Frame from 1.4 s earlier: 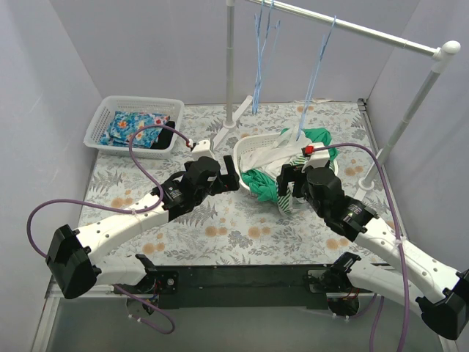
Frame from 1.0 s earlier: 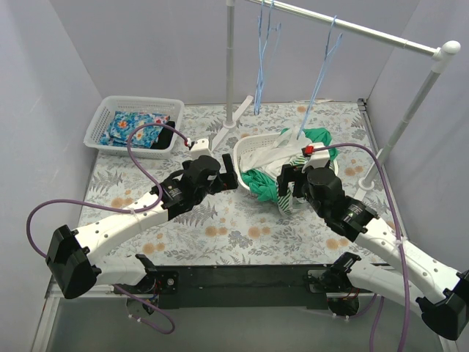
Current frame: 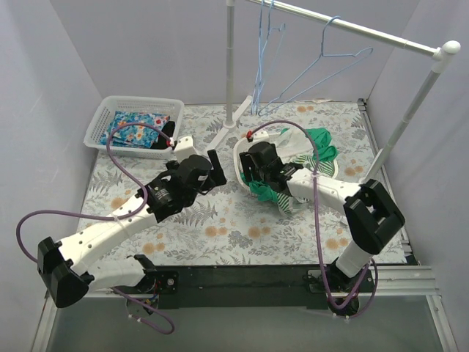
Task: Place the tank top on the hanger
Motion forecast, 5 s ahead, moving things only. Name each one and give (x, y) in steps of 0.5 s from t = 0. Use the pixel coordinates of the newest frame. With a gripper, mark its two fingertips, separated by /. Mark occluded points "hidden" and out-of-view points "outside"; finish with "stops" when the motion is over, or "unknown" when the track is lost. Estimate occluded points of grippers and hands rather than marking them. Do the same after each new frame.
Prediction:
green and white striped tank top: (302, 182) (278, 194) (254, 206) (238, 215) (238, 215) (238, 215) (168, 228) (158, 231) (157, 230) (152, 221) (152, 172)
white oval perforated basket: (284, 164) (260, 177) (235, 190) (218, 199) (218, 199) (218, 199) (155, 206) (145, 207) stops
solid green garment: (289, 164) (264, 176) (240, 188) (223, 196) (223, 196) (223, 196) (166, 206) (157, 206) (157, 206) (157, 206) (154, 190)
white garment: (278, 154) (254, 166) (229, 178) (212, 186) (212, 186) (212, 186) (155, 194) (147, 194) (147, 194) (148, 191) hidden
robot's left gripper: (194, 177)/(221, 169) (170, 151)/(198, 138) (158, 141)/(186, 126) (157, 140)/(185, 125) (168, 147)/(197, 135) (175, 151)/(204, 141) (173, 157)/(202, 146) (158, 194)/(183, 177) (144, 216)/(162, 199) (151, 191)/(152, 190) (133, 104)/(135, 102)
robot's right gripper: (248, 170)/(265, 165) (204, 203)/(218, 192) (120, 210)/(131, 198) (177, 189)/(193, 175) (267, 165)/(289, 164) (278, 180)/(297, 181) (215, 207)/(232, 200) (228, 190)/(246, 185) (239, 201)/(257, 194) (245, 202)/(262, 194) (253, 177)/(272, 168)

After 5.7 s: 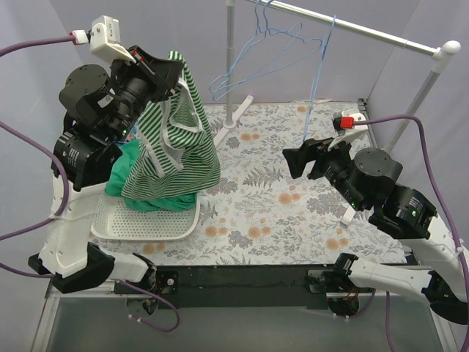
green and white striped tank top: (174, 143) (233, 179) (252, 206) (256, 208) (256, 208) (257, 208) (257, 207) (255, 204) (275, 171) (289, 174) (272, 205)
solid green garment: (148, 180) (147, 190) stops
robot's left gripper: (181, 62)/(183, 62) (272, 137)/(273, 137) (236, 197)/(249, 197) (244, 208)/(252, 209) (251, 207)/(259, 208) (254, 213)/(260, 215) (251, 217)/(256, 218) (260, 202)/(262, 202) (262, 104)/(264, 104) (248, 112)/(249, 113) (229, 204)/(234, 204)
robot's right gripper: (284, 149)/(309, 141) (295, 149)/(321, 143) (278, 207)/(297, 202) (280, 215)/(297, 215) (281, 228)/(297, 232) (283, 226)/(290, 228) (294, 226)/(294, 226) (304, 200)/(304, 200) (349, 134)/(349, 134) (347, 122)/(347, 122) (289, 227)/(295, 227)

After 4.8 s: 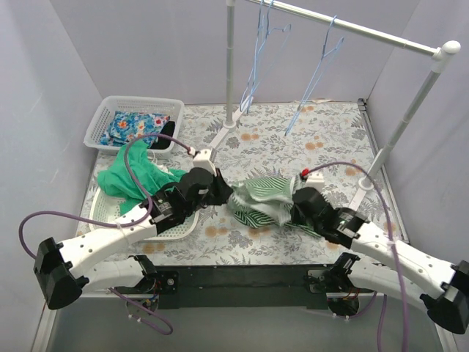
light blue wire hanger: (317, 78) (317, 78) (316, 77) (316, 77) (315, 76) (311, 67) (295, 81) (262, 134) (236, 184) (233, 210) (240, 210)
robot's left gripper: (231, 188)/(232, 188) (229, 190)/(247, 191) (244, 133)/(265, 139) (292, 95)/(312, 104) (298, 99)/(304, 103) (298, 85)/(301, 86) (276, 102)/(278, 103) (240, 149)/(242, 150) (212, 204)/(213, 205) (207, 224)/(209, 226) (213, 224)/(214, 225)
robot's right gripper: (292, 209)/(292, 209) (276, 210)/(290, 209) (284, 204)/(300, 202) (284, 211)/(301, 208) (286, 211)/(301, 208) (290, 210)/(299, 208) (295, 206)/(303, 205) (295, 216)/(303, 215) (295, 226)/(302, 226) (295, 224)/(295, 224) (291, 208)/(291, 208)

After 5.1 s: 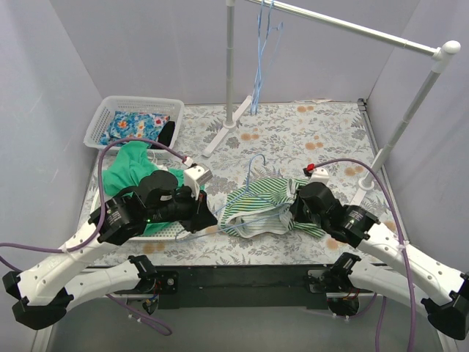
light blue wire hanger: (242, 208) (256, 206) (271, 201) (278, 200) (280, 200) (280, 202) (283, 200) (284, 199) (291, 194) (293, 186) (299, 182)
robot's left gripper: (217, 221)/(218, 222) (234, 220)/(235, 221) (256, 217)/(257, 218) (261, 217)/(263, 218) (262, 219)/(263, 220) (250, 206)/(263, 213) (219, 222)/(229, 221) (221, 225)/(232, 225) (227, 221)/(229, 221) (226, 210)/(228, 210) (229, 207)/(230, 207)
robot's right gripper: (291, 208)/(291, 208) (289, 195)/(289, 195) (287, 190)/(297, 188) (281, 181)/(296, 176) (278, 176)/(279, 176) (280, 179)/(280, 179) (283, 177)/(283, 177) (285, 176)/(285, 176) (293, 173)/(293, 173) (299, 164)/(299, 164) (309, 158)/(309, 158)

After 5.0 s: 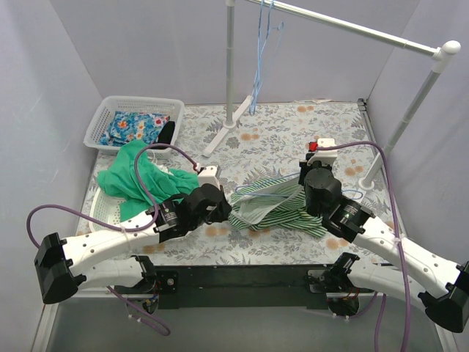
green and white striped tank top: (275, 206) (274, 207) (275, 204) (271, 197) (266, 198) (269, 200) (269, 206) (269, 207) (270, 203) (282, 183) (311, 150)
light blue wire hanger: (299, 182) (302, 180) (301, 177) (292, 155) (279, 146) (281, 145) (279, 156) (280, 158) (279, 153) (286, 131) (321, 96)
robot's left gripper: (229, 207)/(230, 207) (223, 195)/(225, 195) (230, 181)/(231, 181) (234, 156)/(237, 156) (217, 137)/(240, 141) (218, 141)/(230, 156) (234, 176)/(242, 189) (248, 192)/(249, 194) (249, 185)/(250, 187) (256, 167)/(258, 168) (287, 131)/(289, 133)
robot's right gripper: (310, 158)/(310, 158) (312, 157)/(312, 157) (307, 157)/(307, 157) (296, 129)/(296, 129) (279, 110)/(279, 110) (278, 114)/(278, 114) (274, 131)/(274, 131) (274, 132)/(274, 132) (280, 147)/(291, 141) (284, 181)/(300, 170) (252, 223)/(261, 215)

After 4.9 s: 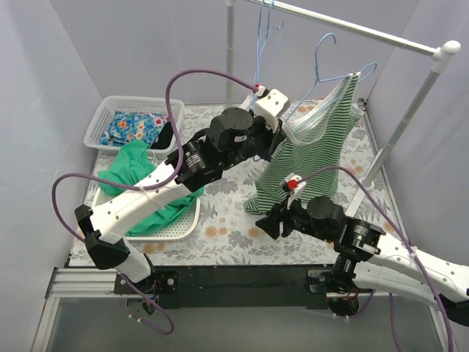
green and white striped tank top: (308, 150) (329, 147) (341, 139) (346, 132) (345, 127) (345, 127) (345, 130) (342, 132) stops
light blue wire hanger: (317, 96) (347, 98) (364, 90) (367, 79) (358, 75) (356, 73) (357, 80) (356, 83) stops
robot's left gripper: (283, 134)/(285, 136) (319, 122)/(321, 124) (327, 122)/(329, 123) (330, 112)/(333, 114) (323, 105)/(325, 107) (324, 107)/(326, 108) (325, 112)/(327, 114) (327, 119)/(329, 121) (322, 110)/(340, 124) (302, 99)/(330, 120) (247, 164)/(271, 177)
robot's right gripper: (256, 222)/(265, 213) (243, 223)/(251, 217) (243, 223)/(251, 218) (242, 225)/(249, 220) (242, 226)/(248, 221) (241, 227)/(248, 223) (241, 227)/(248, 223) (241, 227)/(248, 223) (241, 225)/(248, 221) (242, 222)/(250, 218) (251, 214)/(264, 207)

